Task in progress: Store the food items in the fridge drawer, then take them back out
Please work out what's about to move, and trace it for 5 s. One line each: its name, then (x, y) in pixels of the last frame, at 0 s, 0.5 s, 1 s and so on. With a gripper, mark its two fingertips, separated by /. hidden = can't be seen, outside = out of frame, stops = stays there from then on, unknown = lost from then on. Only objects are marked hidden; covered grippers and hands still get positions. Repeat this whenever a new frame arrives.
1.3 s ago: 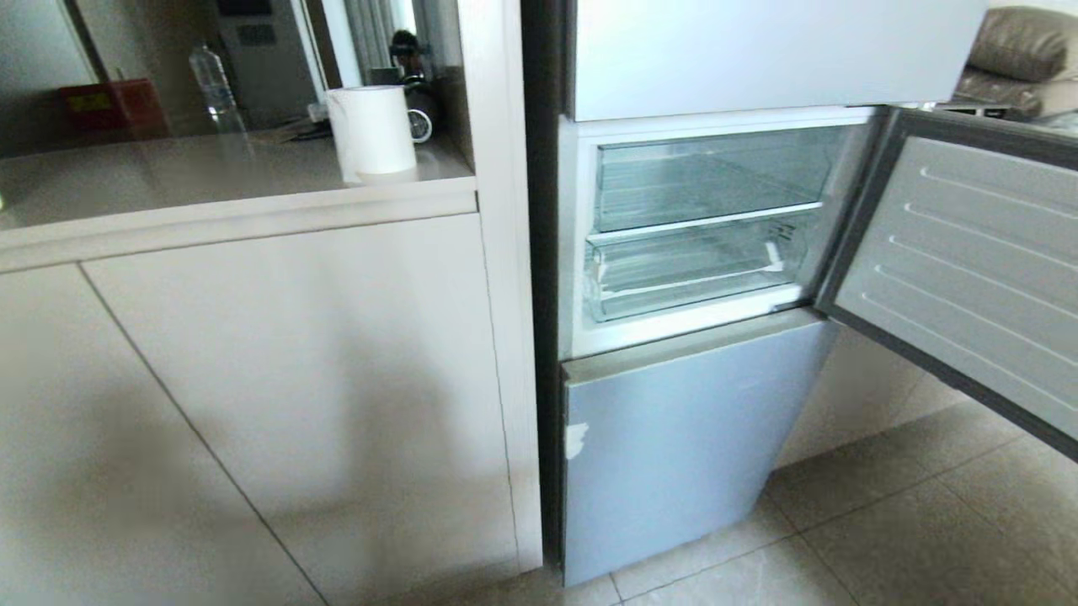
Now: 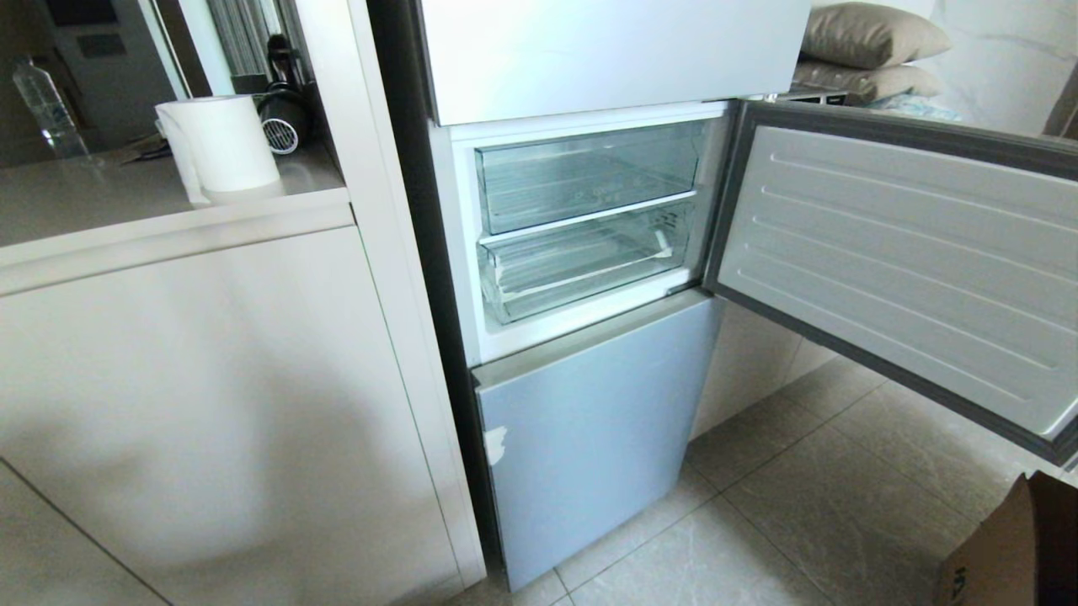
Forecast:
silver middle fridge door: (916, 244) (916, 245) (914, 250) (904, 261) (883, 271) (853, 276) (823, 281) (730, 268) (627, 242) (606, 232) (606, 232)
robot's right gripper: outside outside outside outside outside outside (906, 295)/(908, 296) (764, 270)/(765, 271) (661, 240)/(662, 241) (651, 253)/(652, 253) (711, 257)/(713, 258)

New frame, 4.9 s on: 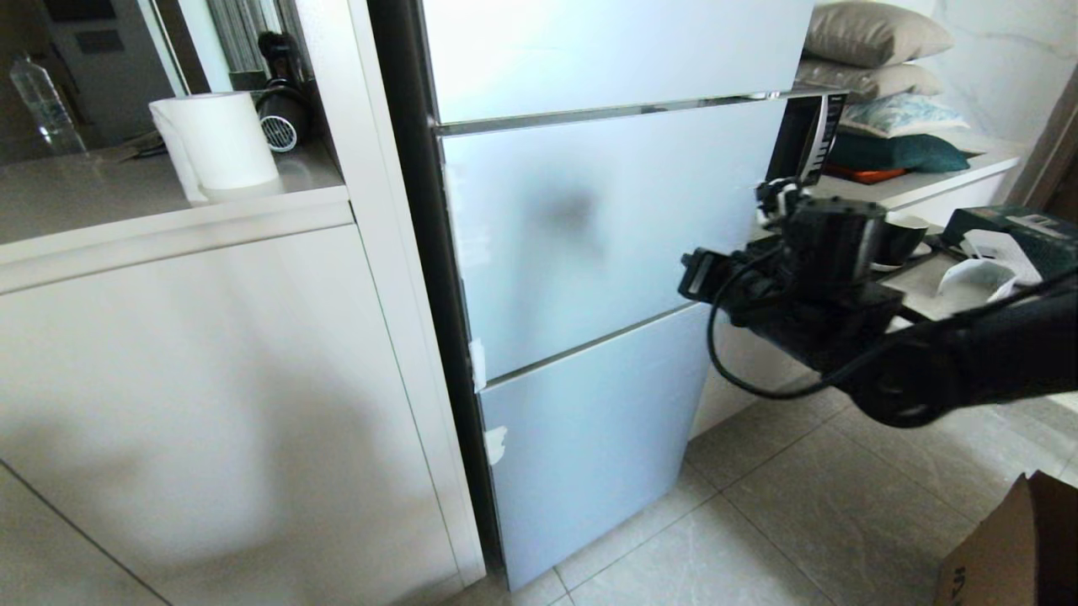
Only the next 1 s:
robot's right gripper: (691, 257)/(692, 258) (1007, 333)/(1009, 333) outside

